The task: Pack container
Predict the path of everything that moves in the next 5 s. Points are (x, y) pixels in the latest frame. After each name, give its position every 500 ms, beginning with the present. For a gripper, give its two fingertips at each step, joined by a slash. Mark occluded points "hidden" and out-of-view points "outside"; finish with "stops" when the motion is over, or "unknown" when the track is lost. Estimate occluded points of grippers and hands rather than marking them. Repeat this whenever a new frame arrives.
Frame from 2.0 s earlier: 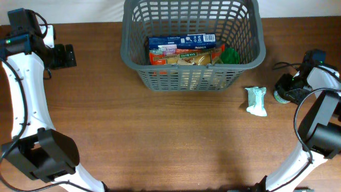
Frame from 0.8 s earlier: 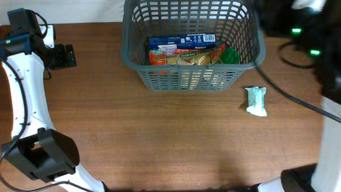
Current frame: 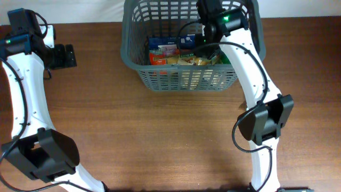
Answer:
mint green packet: hidden hidden hidden (256, 101) (256, 101) (259, 103) (262, 104) (299, 40) (232, 29) (192, 47) (179, 53)
robot's right gripper: (198, 52)/(212, 50) (194, 55)/(214, 52) (224, 12)/(261, 8) (332, 36)/outside (257, 86)/(279, 96) (249, 98)/(266, 104) (259, 103)/(260, 104) (307, 33)/(308, 33) (223, 21)/(223, 21) (190, 53)/(190, 53) (176, 57)/(176, 57)

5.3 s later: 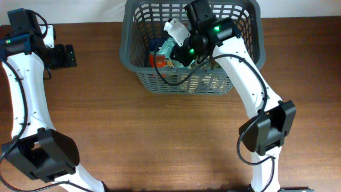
mint green packet: (174, 53) (170, 64) (170, 73) stops
robot's left gripper: (43, 65)/(73, 60) (43, 65)/(73, 60) (43, 65)/(73, 60) (43, 65)/(73, 60) (43, 65)/(73, 60) (43, 65)/(73, 60) (43, 65)/(73, 60) (43, 65)/(73, 60) (43, 65)/(73, 60) (43, 65)/(73, 60) (54, 74)/(84, 70)
robot's right gripper: (172, 55)/(173, 54) (165, 70)/(178, 56) (207, 13)/(231, 3) (327, 1)/outside (323, 6)/outside (331, 5)/outside (305, 84)/outside (255, 117)/(285, 118) (249, 121)/(277, 122) stops

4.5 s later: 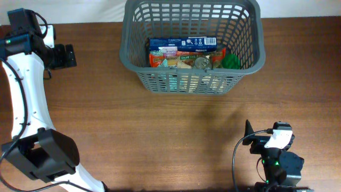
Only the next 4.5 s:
robot's left gripper: (43, 65)/(73, 60) (54, 74)/(84, 70) (53, 86)/(90, 83) (62, 111)/(97, 106) (77, 118)/(108, 115) (81, 120)/(110, 118) stops

